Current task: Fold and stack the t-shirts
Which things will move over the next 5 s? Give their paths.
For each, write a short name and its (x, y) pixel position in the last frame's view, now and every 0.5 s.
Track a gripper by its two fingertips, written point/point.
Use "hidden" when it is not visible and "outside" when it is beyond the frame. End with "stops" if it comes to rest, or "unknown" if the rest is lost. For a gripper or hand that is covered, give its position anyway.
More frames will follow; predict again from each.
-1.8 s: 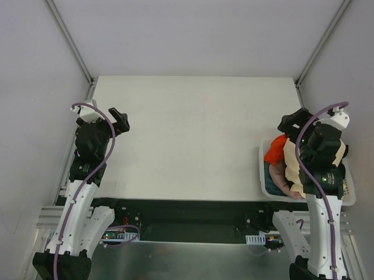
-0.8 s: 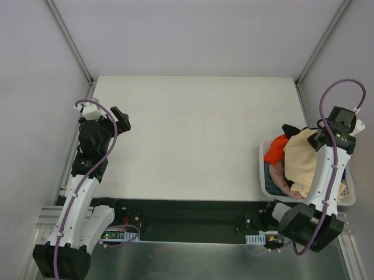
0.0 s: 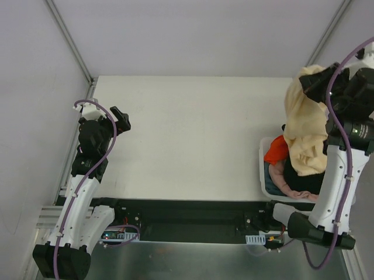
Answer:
pale yellow t-shirt: (310, 120) (202, 97) (183, 128) (180, 153) (180, 152) (180, 144) (184, 143) (186, 144) (185, 143) (185, 142) (188, 147)
robot's left gripper: (105, 120)/(126, 114) (105, 121)/(126, 114) (106, 120)/(127, 113) (116, 130)/(134, 122) (123, 148)/(139, 137) (128, 144)/(144, 133) (149, 135)/(154, 133) (150, 134)/(150, 134) (134, 117)/(134, 117) (99, 99)/(99, 99) (81, 99)/(82, 99)
robot's right gripper: (303, 78)/(303, 78) (219, 60)/(219, 60) (222, 111)/(241, 107) (185, 169)/(200, 157) (176, 201)/(184, 187) (195, 170)/(195, 170) (210, 164)/(210, 164) (213, 163)/(213, 163) (222, 147)/(222, 147) (249, 104)/(250, 104) (268, 91)/(269, 91)

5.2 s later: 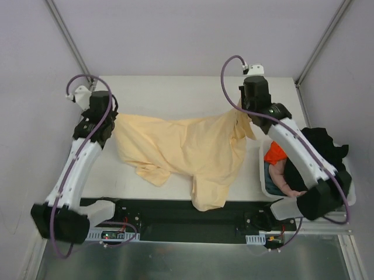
pale yellow t-shirt: (188, 150) (189, 148) (189, 148) (189, 148) (189, 148) (189, 148) (189, 148) (189, 145) (178, 138) (177, 126) (187, 154)
robot's left gripper: (104, 113)/(104, 113) (109, 123)/(126, 112) (100, 158)/(113, 142) (110, 153)/(115, 146) (115, 147)/(115, 146) (112, 147)/(112, 147) (112, 148)/(112, 147) (112, 148)/(112, 148) (109, 135)/(109, 135) (80, 104)/(80, 103) (19, 113)/(20, 113)
robot's right gripper: (249, 99)/(250, 99) (229, 108)/(248, 104) (224, 135)/(244, 133) (218, 153)/(234, 148) (212, 162)/(227, 155) (205, 202)/(220, 190) (201, 202)/(215, 192) (218, 184)/(218, 184) (231, 138)/(231, 138) (281, 97)/(281, 97) (363, 79)/(363, 79)

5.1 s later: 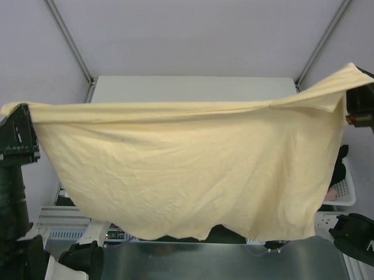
pale yellow t-shirt: (190, 163) (180, 156) (183, 156) (186, 153) (185, 151) (181, 143) (182, 140) stops
robot's left gripper: (22, 98)/(23, 98) (94, 94)/(109, 83) (99, 108)/(117, 98) (113, 132)/(131, 123) (123, 130)/(139, 121) (117, 117)/(133, 108) (114, 116)/(128, 107) (102, 156)/(118, 140) (110, 189)/(119, 172) (111, 186)/(115, 177) (112, 185)/(114, 177)
robot's right gripper: (345, 63)/(345, 63) (226, 65)/(227, 65) (220, 107)/(237, 98) (220, 137)/(239, 134) (213, 141)/(230, 139) (203, 125)/(219, 125) (211, 122)/(227, 123) (214, 135)/(232, 134) (218, 146)/(235, 144) (221, 147)/(239, 145) (223, 149)/(241, 147)

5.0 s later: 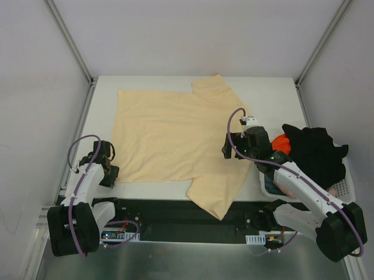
pale yellow t-shirt: (184, 140) (184, 141) (184, 140) (184, 140) (184, 138) (185, 132) (184, 125) (183, 123) stops
robot's left gripper: (112, 185)/(114, 177) (113, 180)/(113, 180) (113, 176)/(113, 176) (113, 176)/(114, 175) (113, 174)/(113, 174) (112, 161)/(113, 161) (114, 147)/(115, 147) (115, 139)/(115, 139) (110, 140)/(121, 124) (123, 142)/(137, 128) (124, 143)/(137, 130)
robot's right gripper: (223, 149)/(241, 147) (220, 154)/(238, 151) (203, 204)/(213, 192) (209, 217)/(216, 208) (218, 200)/(218, 200) (229, 163)/(229, 163) (233, 130)/(233, 130) (227, 116)/(227, 116) (219, 115)/(234, 106) (209, 129)/(226, 129) (200, 135)/(215, 139)

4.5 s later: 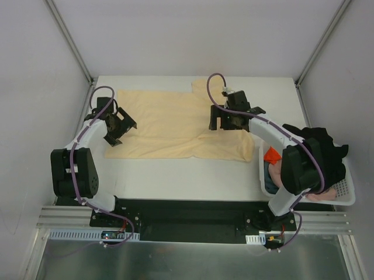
pale yellow t-shirt: (183, 123) (182, 122) (179, 119) (177, 118) (179, 119) (181, 127) (183, 144) (183, 149) stops
robot's left gripper: (121, 141)/(135, 127) (124, 143)/(138, 130) (124, 144)/(138, 131) (124, 144)/(137, 131) (125, 146)/(138, 133) (119, 149)/(132, 136) (115, 171)/(128, 156) (112, 172)/(125, 155) (110, 165)/(123, 148) stops
robot's right gripper: (210, 128)/(227, 127) (201, 135)/(216, 139) (188, 114)/(202, 118) (185, 106)/(199, 108) (206, 129)/(221, 133) (216, 146)/(232, 151) (223, 168)/(239, 172) (216, 166)/(234, 167) (215, 163)/(224, 163) (215, 160)/(215, 160) (214, 156)/(214, 156)

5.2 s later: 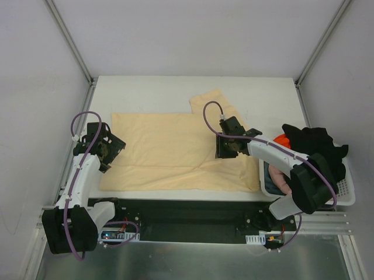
pale yellow t-shirt: (183, 149) (183, 149) (183, 149) (183, 149) (183, 149) (183, 149) (184, 150) (186, 156) stops
robot's left gripper: (109, 165)/(122, 148) (109, 165)/(122, 148) (109, 164)/(122, 147) (108, 163)/(121, 146) (109, 155)/(123, 138) (120, 145)/(135, 131) (119, 145)/(135, 132) (117, 143)/(133, 130) (110, 117)/(126, 105) (109, 113)/(124, 103) (112, 118)/(127, 109)
robot's right gripper: (216, 157)/(222, 157) (217, 162)/(220, 162) (213, 159)/(213, 159) (194, 147)/(207, 146) (204, 139)/(222, 138) (213, 138)/(230, 139) (214, 153)/(231, 156) (218, 163)/(236, 166) (219, 111)/(238, 114) (218, 95)/(233, 97) (216, 94)/(231, 98)

